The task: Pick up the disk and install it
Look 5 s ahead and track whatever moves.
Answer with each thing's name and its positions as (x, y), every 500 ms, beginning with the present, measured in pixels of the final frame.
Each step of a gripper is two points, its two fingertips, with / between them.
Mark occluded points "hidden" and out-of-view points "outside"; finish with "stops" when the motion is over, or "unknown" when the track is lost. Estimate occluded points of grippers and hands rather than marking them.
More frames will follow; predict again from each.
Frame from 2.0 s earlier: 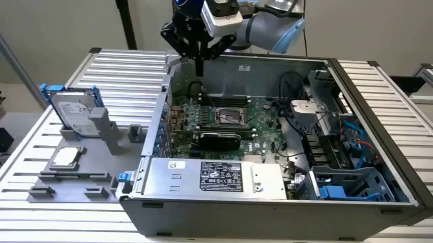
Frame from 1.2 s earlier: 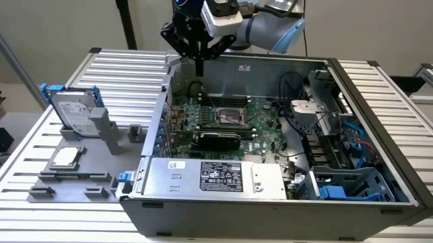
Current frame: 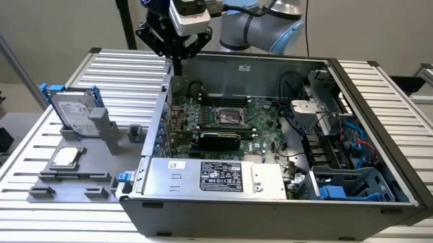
black two-finger gripper: (176, 75)/(180, 75) (164, 74)/(169, 74) (153, 74)/(157, 74) (142, 73)/(146, 73) (131, 72)/(135, 72) (120, 71)/(124, 70) (108, 70)/(112, 70) (96, 70)/(100, 69) (85, 70)/(89, 69) (74, 70)/(78, 69) (62, 70)/(66, 69)

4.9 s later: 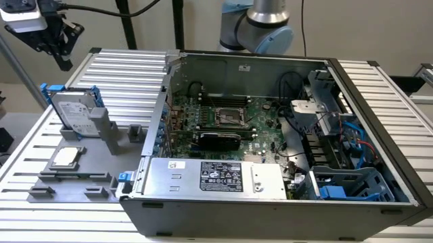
black two-finger gripper: (65, 70)/(69, 69) (56, 72)/(60, 71) (51, 74)/(55, 73) (49, 75)/(53, 74) stops

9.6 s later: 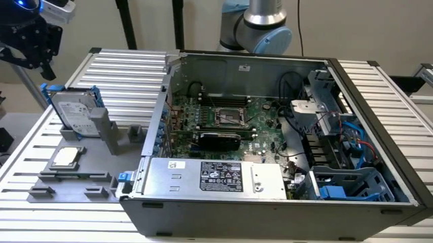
black two-finger gripper: (49, 80)/(53, 78) (49, 80)/(53, 78) (50, 81)/(53, 78) (50, 81)/(53, 79) (50, 81)/(54, 79) (50, 83)/(55, 78) (48, 85)/(56, 75) (48, 88)/(58, 76) (50, 92)/(61, 80) (53, 95)/(63, 83) (55, 99)/(64, 87)

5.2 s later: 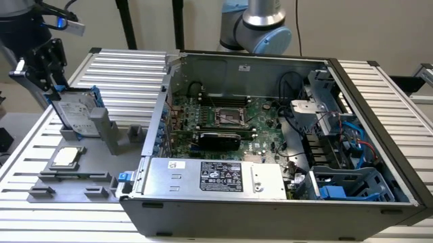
black two-finger gripper: (55, 100)/(65, 88) (57, 103)/(66, 91) (58, 105)/(68, 94) (60, 108)/(69, 97) (61, 108)/(69, 98) (61, 108)/(68, 100) (62, 107)/(68, 100) stops

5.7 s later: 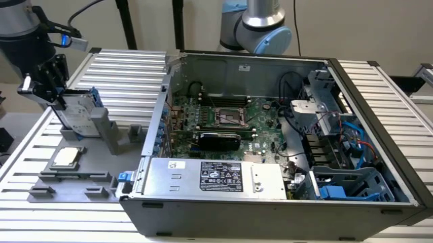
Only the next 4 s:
hard disk in blue caddy: (78, 113) (77, 110) (76, 106) (75, 103) (73, 98) (70, 89) (67, 80) (70, 73) (72, 68)
black two-finger gripper: (61, 109)/(66, 103) (59, 105)/(64, 99) (56, 101)/(62, 95) (54, 98)/(60, 91) (51, 92)/(57, 86) (47, 83)/(53, 77) (43, 74)/(49, 68) (46, 65)/(51, 59) (47, 60)/(52, 54)

